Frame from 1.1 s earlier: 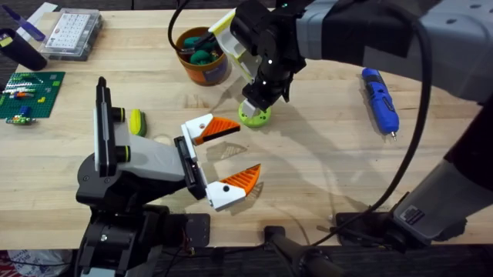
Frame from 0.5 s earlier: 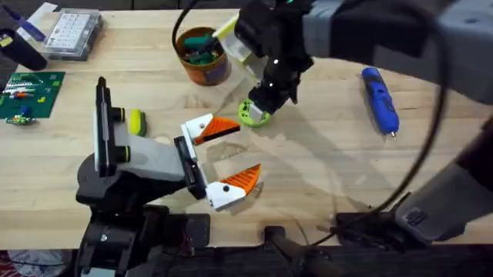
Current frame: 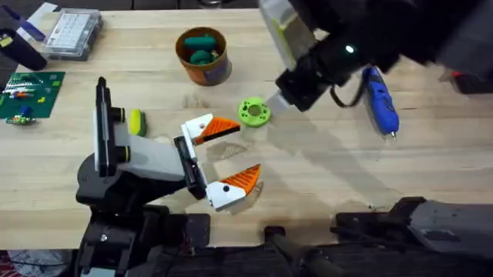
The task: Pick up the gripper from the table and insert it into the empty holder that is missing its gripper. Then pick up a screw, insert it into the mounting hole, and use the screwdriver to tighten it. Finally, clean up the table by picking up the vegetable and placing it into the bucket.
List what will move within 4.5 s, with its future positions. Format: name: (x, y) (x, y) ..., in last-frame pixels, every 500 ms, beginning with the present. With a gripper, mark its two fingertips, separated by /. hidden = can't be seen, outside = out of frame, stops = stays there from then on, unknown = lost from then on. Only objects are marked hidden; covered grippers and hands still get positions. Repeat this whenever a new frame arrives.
robot's right gripper: (273, 102)/(284, 92) (279, 118)/(291, 109) (261, 110)/(271, 101) (249, 108)/(258, 99) (241, 112)/(250, 104) (239, 114)/(247, 106) (237, 112)/(246, 104) (239, 110)/(244, 106) (239, 110)/(243, 107) (241, 109)/(241, 109)

